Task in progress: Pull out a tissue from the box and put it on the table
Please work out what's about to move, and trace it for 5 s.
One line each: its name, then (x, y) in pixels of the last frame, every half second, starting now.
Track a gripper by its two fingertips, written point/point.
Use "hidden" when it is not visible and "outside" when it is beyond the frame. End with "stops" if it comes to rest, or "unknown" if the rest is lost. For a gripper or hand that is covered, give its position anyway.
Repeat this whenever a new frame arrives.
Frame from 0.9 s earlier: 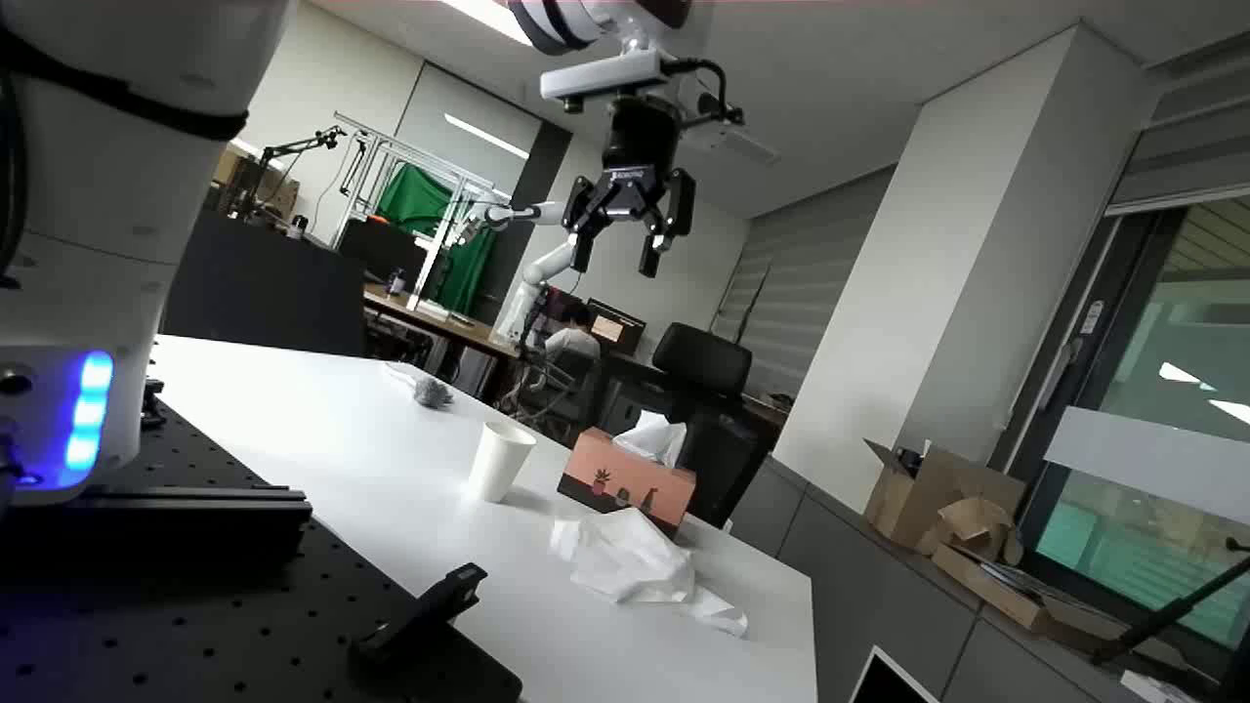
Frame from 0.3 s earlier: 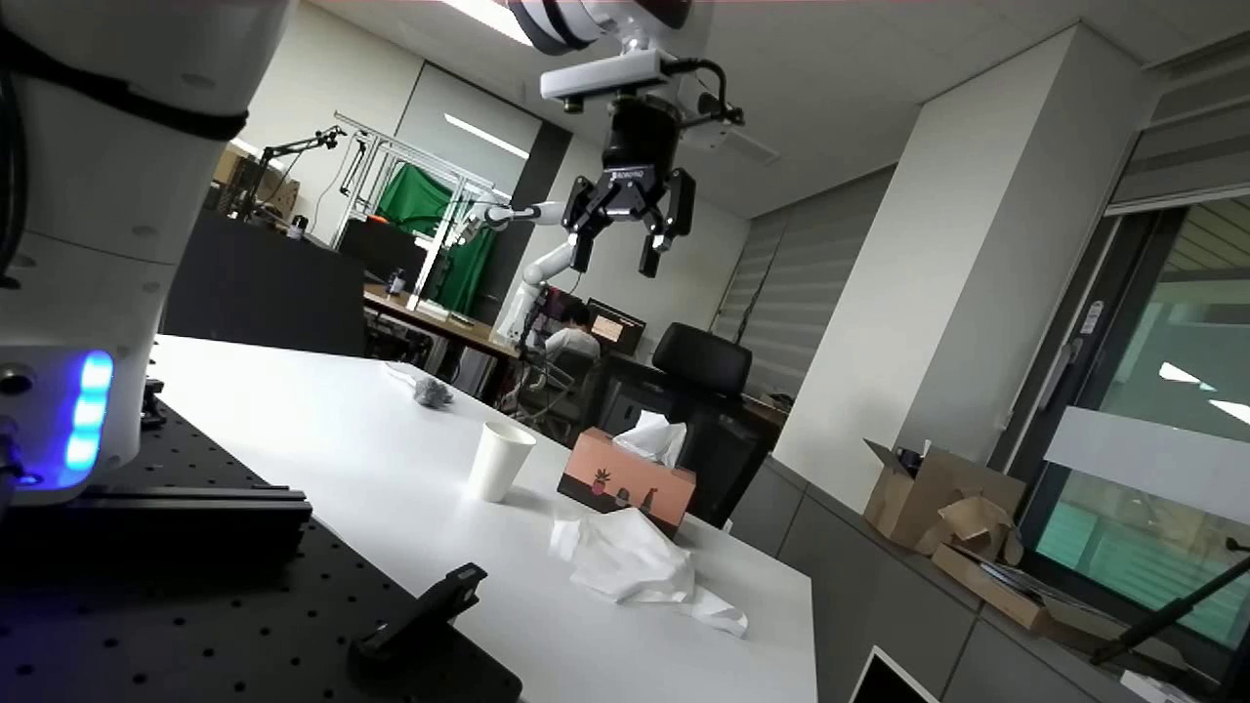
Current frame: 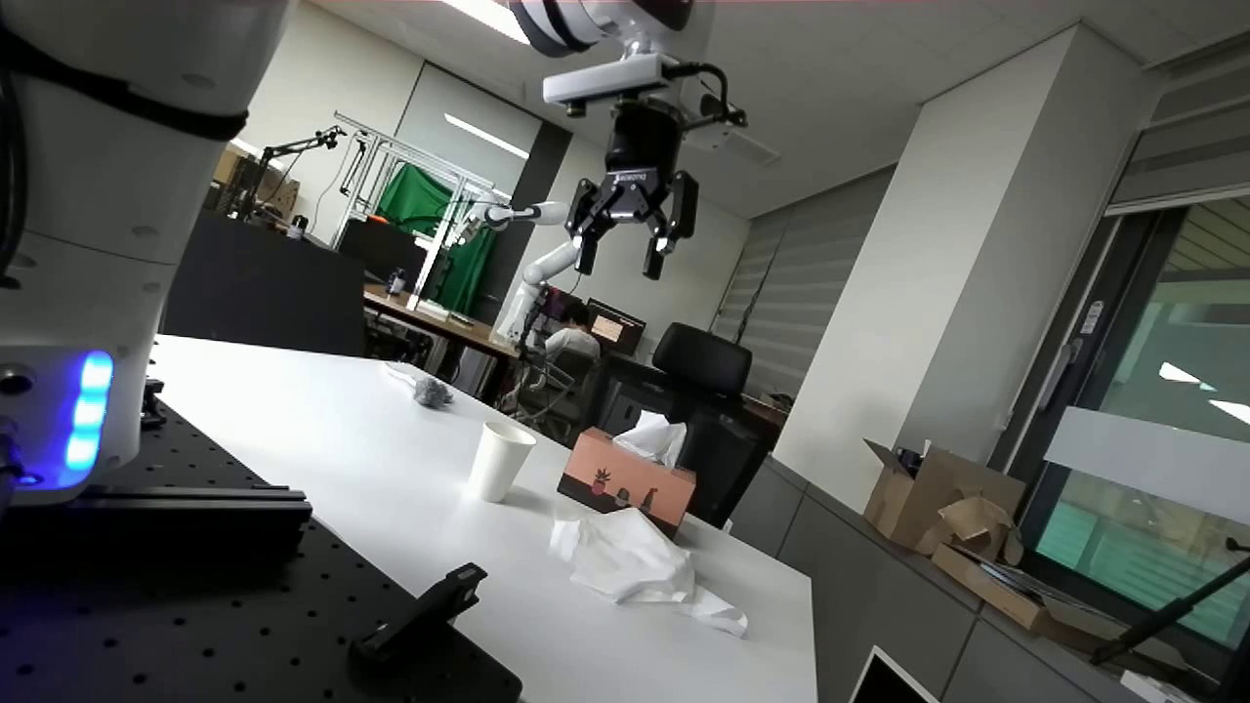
gripper: (650, 272)/(587, 269) (704, 337)/(651, 330) (736, 397)/(702, 388) (739, 409)/(726, 394) (733, 411)/(724, 396) (726, 417)/(716, 402) (685, 436)/(679, 418) (676, 442)/(673, 426) (677, 443)/(676, 438) (678, 430)/(678, 430) (715, 381)/(714, 381)

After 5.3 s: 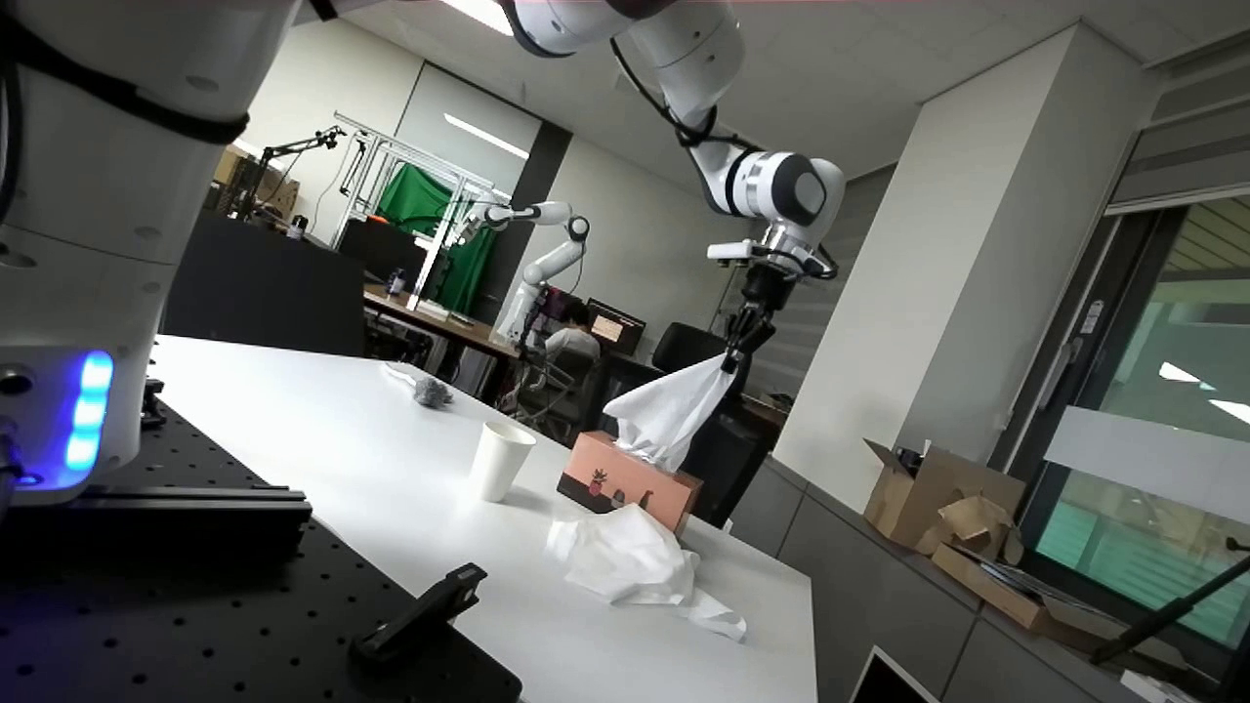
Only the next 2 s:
white tissue: (670, 412) (658, 458) (648, 530) (654, 573) (654, 588)
gripper: (726, 369)/(726, 369) (731, 410)/(730, 410) (706, 473)/(706, 473) (715, 510)/(704, 509) (736, 491)/(720, 479)

